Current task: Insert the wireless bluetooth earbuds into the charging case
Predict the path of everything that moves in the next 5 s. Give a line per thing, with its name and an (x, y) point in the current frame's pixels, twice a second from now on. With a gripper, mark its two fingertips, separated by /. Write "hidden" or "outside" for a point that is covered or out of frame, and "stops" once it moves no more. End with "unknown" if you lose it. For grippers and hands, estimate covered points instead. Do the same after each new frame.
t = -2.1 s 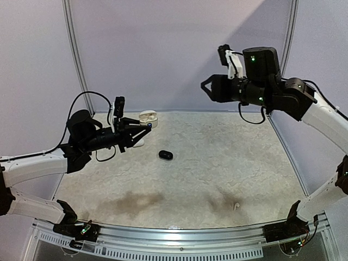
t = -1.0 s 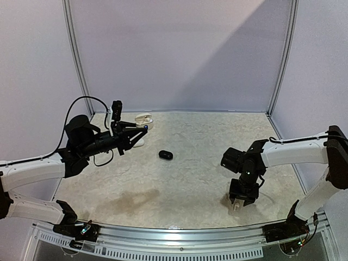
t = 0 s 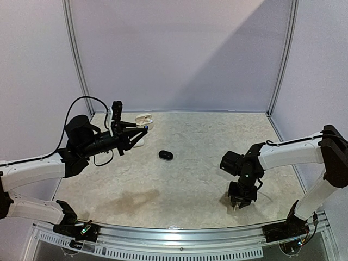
cream earbud charging case: (144, 122) (145, 122) (143, 119) (142, 116) (141, 114) (141, 114) (141, 115) (141, 115) (142, 115) stops
cream wireless earbud: (237, 206) (236, 205) (201, 170) (166, 134) (136, 105) hidden hidden hidden hidden hidden hidden
robot's left gripper: (144, 127)/(146, 130) (145, 127)/(147, 131) (144, 125)/(146, 128) (143, 118)/(145, 122) (143, 117)/(145, 121) (143, 117)/(145, 120) (143, 117)/(145, 121) (143, 118)/(146, 121) (143, 118)/(146, 122) (144, 119)/(146, 123) (145, 121)/(147, 125)
robot's right gripper: (234, 205)/(240, 207) (234, 204)/(238, 205) (207, 158)/(211, 158) (146, 97)/(150, 95) (131, 101)/(135, 98) (135, 108)/(139, 105) (136, 110)/(140, 107) (136, 111)/(140, 109) (137, 114)/(142, 110) (137, 116)/(143, 111) (138, 113)/(146, 108)

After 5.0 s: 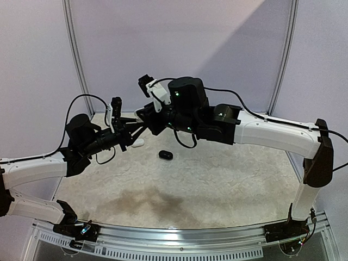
cream earbud charging case: (143, 117) (144, 121) (148, 126) (150, 131) (151, 131) (151, 133) (151, 135) (150, 136) (147, 141) (145, 141) (144, 138)
robot's left gripper: (145, 122)/(147, 125) (145, 123)/(147, 126) (150, 130)/(151, 134) (152, 134)/(152, 139) (152, 134)/(152, 139) (152, 136)/(153, 140) (153, 136)/(153, 141) (151, 134)/(153, 138) (144, 137)/(144, 143) (142, 136)/(142, 140) (141, 133)/(141, 139)
robot's right gripper: (139, 113)/(146, 108) (141, 113)/(145, 110) (140, 120)/(142, 118) (142, 126)/(144, 122) (141, 127)/(143, 123) (140, 132)/(142, 127) (140, 134)/(143, 127) (135, 129)/(138, 120) (147, 104)/(155, 97) (145, 132)/(153, 126) (174, 166)/(183, 162)

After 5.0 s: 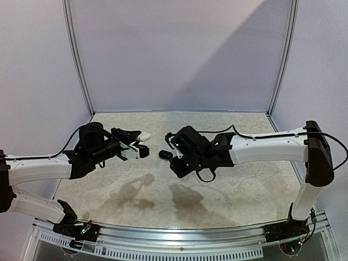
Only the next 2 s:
cream earbud charging case: (144, 137) (149, 162) (148, 168) stops
robot's left gripper: (140, 133)/(141, 138) (148, 164)/(149, 168) (145, 171)/(148, 172) (125, 162)/(135, 165) (88, 145)/(105, 145)
robot's right gripper: (172, 166)/(180, 162) (204, 161)/(216, 160) (210, 157)/(225, 156) (219, 142)/(240, 145) (271, 132)/(289, 142)

